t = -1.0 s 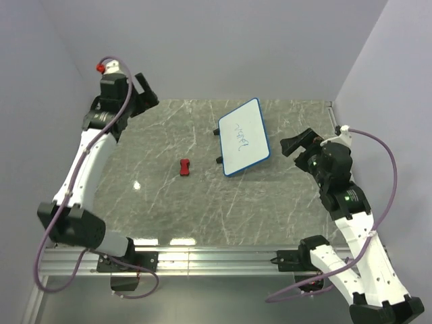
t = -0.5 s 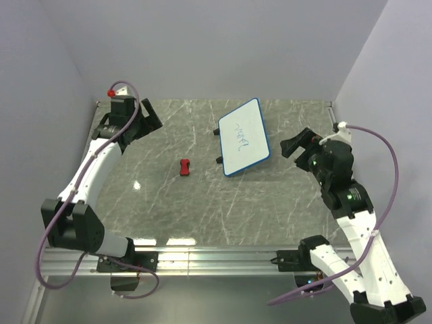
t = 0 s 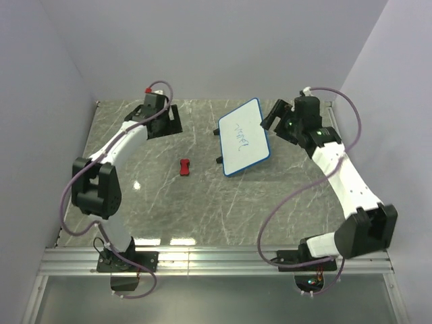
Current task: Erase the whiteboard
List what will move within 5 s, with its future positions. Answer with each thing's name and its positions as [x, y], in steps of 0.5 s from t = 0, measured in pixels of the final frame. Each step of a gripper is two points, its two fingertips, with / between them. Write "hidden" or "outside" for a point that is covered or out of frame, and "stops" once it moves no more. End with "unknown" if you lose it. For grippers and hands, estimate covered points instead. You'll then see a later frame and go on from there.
red bone-shaped eraser: [184, 167] [184, 167] [184, 167] [186, 166] [192, 162] [227, 139] [245, 144] [228, 135] [233, 134] [241, 134] [221, 129]
blue-framed whiteboard: [244, 138] [244, 138] [244, 138] [243, 137] [242, 137] [241, 135] [243, 137] [240, 144] [238, 143] [234, 143] [233, 144]
robot's left gripper: [159, 135]/[180, 131] [170, 157]/[188, 156] [176, 163]/[190, 163] [183, 166]/[188, 166] [186, 165]/[192, 165] [230, 127]/[234, 128] [245, 143]/[249, 144] [229, 135]/[233, 135] [234, 133]/[237, 134] [242, 135]/[246, 135] [220, 128]/[224, 128]
robot's right gripper: [263, 123]/[281, 133] [257, 124]/[274, 133] [254, 129]/[270, 137] [255, 129]/[271, 137] [260, 133]/[265, 135] [258, 132]/[260, 133] [260, 136]/[262, 137] [255, 146]/[257, 147] [251, 144]/[253, 145] [249, 144]/[250, 145] [248, 145]/[249, 146]

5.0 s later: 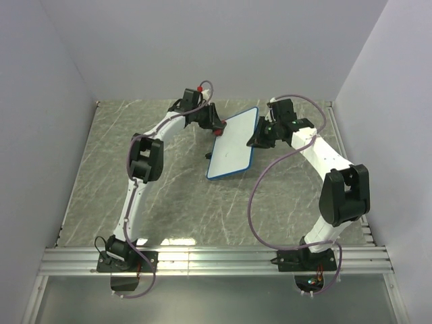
red bone-shaped eraser: [219, 128] [219, 156] [217, 156] [195, 135] [172, 174] [174, 180] [176, 183] stops
robot's left gripper: [221, 129]/[224, 128] [219, 156]/[222, 156] [221, 152]/[225, 152] [192, 133]/[196, 133] [169, 173]/[174, 173] [152, 176]/[175, 172] [153, 160]/[174, 154] [142, 155]/[160, 142] [140, 148]/[162, 135] [123, 166]/[147, 155] [112, 192]/[137, 184]
robot's right gripper: [248, 145]/[249, 146] [244, 139]/[246, 140] [243, 139]/[245, 140] [243, 142]/[245, 143] [242, 131]/[261, 138] [269, 128]/[288, 137] [273, 148]/[293, 157] [287, 166]/[304, 173] [309, 173]/[326, 181] [303, 184]/[320, 192] [294, 192]/[307, 203]

